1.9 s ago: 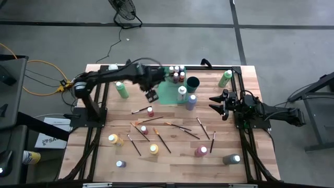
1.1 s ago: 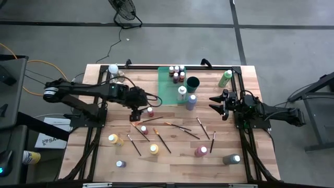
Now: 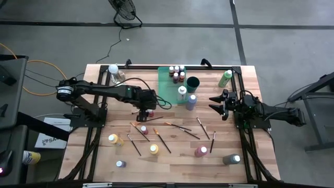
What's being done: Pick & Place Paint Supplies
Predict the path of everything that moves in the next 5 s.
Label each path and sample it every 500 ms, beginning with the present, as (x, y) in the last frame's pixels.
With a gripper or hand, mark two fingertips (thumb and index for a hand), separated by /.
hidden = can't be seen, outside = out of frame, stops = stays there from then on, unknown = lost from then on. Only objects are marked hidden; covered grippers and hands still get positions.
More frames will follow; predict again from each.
small red paint bottle: (150, 112) (150, 112) (150, 112) (150, 112) (150, 112) (151, 109) (157, 93) (164, 83) (171, 75) hidden hidden
hand on the right: outside outside outside outside outside outside outside outside (176, 187)/(169, 184) (179, 186)/(174, 178) (180, 184)/(175, 177)
robot's left gripper: (151, 105)/(150, 113) (151, 106)/(150, 112) (151, 107)/(150, 112) (152, 108)/(151, 113) (152, 108)/(151, 113) (151, 108)/(151, 112) (155, 90)/(156, 95) (163, 79)/(164, 83) (167, 74)/(169, 77) stops

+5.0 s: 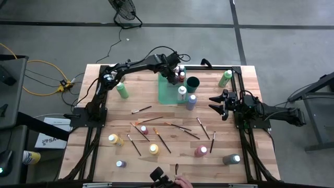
robot's left gripper: (169, 74)/(171, 77) (170, 75)/(172, 77) (169, 74)/(173, 78) (168, 69)/(173, 75) (161, 73)/(164, 80) (152, 84)/(155, 92) (142, 96)/(145, 103) (133, 106)/(136, 113) (132, 111)/(132, 119) (133, 117)/(129, 126) (145, 123)/(140, 131)

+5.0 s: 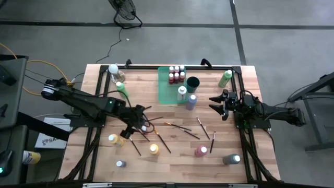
small pink paint bottle: (145, 130) (145, 130) (145, 130) (145, 130) (150, 111) (156, 95) hidden hidden hidden hidden hidden
robot's left gripper: (145, 123)/(140, 131) (148, 125)/(143, 132) (147, 125)/(144, 132) (146, 127)/(145, 130) (150, 107)/(150, 111) (155, 80)/(157, 84) (164, 69)/(165, 72) stops

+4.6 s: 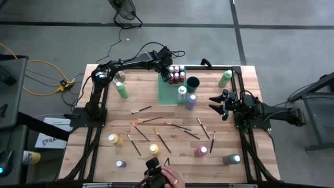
hand on the right: (170, 175)/(162, 167) (169, 180)/(162, 173) (168, 185)/(162, 179) outside outside outside outside outside outside outside outside
robot's left gripper: (165, 68)/(167, 71) (165, 68)/(167, 72) (165, 66)/(168, 72) (162, 70)/(165, 77) (140, 96)/(141, 104) (128, 124)/(125, 132) (127, 143)/(121, 150) (131, 149)/(125, 157) (125, 162)/(118, 168) (120, 162)/(113, 167) (123, 161)/(115, 166)

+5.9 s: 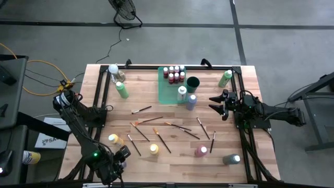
small blue paint bottle: (122, 164) (122, 164) hidden hidden hidden (159, 80) (162, 79) (165, 78) stops
hand on the right: outside outside outside outside outside outside outside outside (174, 182)/(169, 174) (172, 183)/(167, 176) (167, 186)/(162, 181)
hand on the left: outside outside outside outside outside outside outside outside (150, 186)/(148, 177) (148, 186)/(146, 178) (145, 187)/(142, 182)
robot's left gripper: (124, 162)/(119, 166) (123, 163)/(119, 166) (131, 155)/(129, 159) (146, 124)/(145, 129) (154, 92)/(154, 96) (159, 75)/(159, 79) (162, 76)/(162, 80) (166, 75)/(166, 78) (165, 74)/(166, 78) (165, 73)/(166, 80) (164, 69)/(165, 75)

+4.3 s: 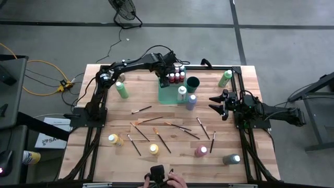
large green paint bottle: (122, 90) (122, 90) (122, 90) (122, 90) (122, 90) (122, 90) (122, 90) (122, 90) (122, 90) (122, 90) (129, 87)
hand on the right: (174, 182)/(169, 174) (169, 185)/(164, 179) (166, 187)/(159, 183) outside outside outside outside outside outside outside outside
hand on the left: (149, 186)/(148, 177) (146, 187)/(144, 180) (144, 187)/(141, 182) outside outside outside outside outside outside outside outside
robot's left gripper: (165, 74)/(166, 80) (164, 70)/(166, 77) (159, 68)/(161, 75) (150, 71)/(152, 78) (142, 76)/(144, 83) (125, 76)/(130, 82) (114, 81)/(120, 84) (114, 81)/(121, 85) (116, 81)/(123, 85) (117, 83)/(121, 85) (119, 80)/(122, 82)

